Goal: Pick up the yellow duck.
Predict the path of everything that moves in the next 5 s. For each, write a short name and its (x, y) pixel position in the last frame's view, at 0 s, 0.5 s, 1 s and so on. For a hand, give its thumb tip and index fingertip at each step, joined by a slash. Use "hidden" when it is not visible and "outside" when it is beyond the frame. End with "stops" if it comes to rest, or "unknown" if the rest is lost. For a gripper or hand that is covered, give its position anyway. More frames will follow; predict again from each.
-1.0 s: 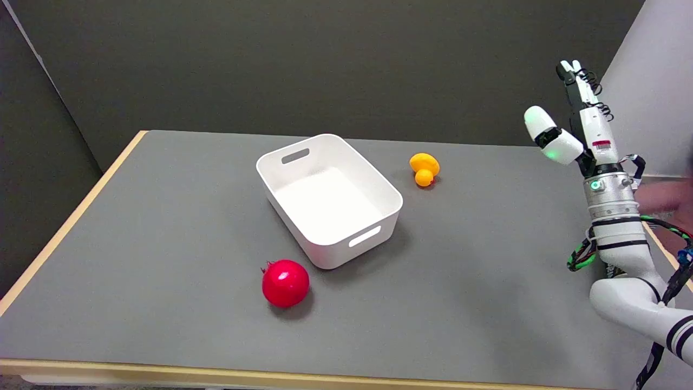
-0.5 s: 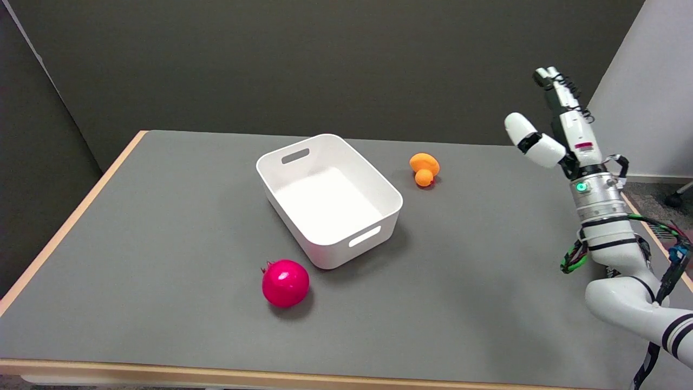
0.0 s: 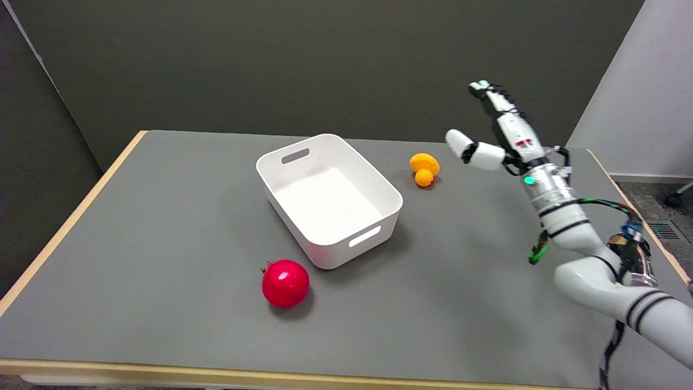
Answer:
yellow rubber duck: (424, 169) (424, 169) (424, 169) (424, 169) (426, 173) (434, 183) stops
white five-fingered robot hand: (450, 133)/(472, 87) (407, 146)/(422, 109) (396, 161)/(410, 129) (400, 170)/(405, 137) (404, 173)/(403, 148) (406, 173)/(409, 166) (405, 174)/(407, 167) (413, 175)/(416, 159) (421, 177)/(425, 150) (428, 180)/(432, 145) (430, 184)/(434, 154)

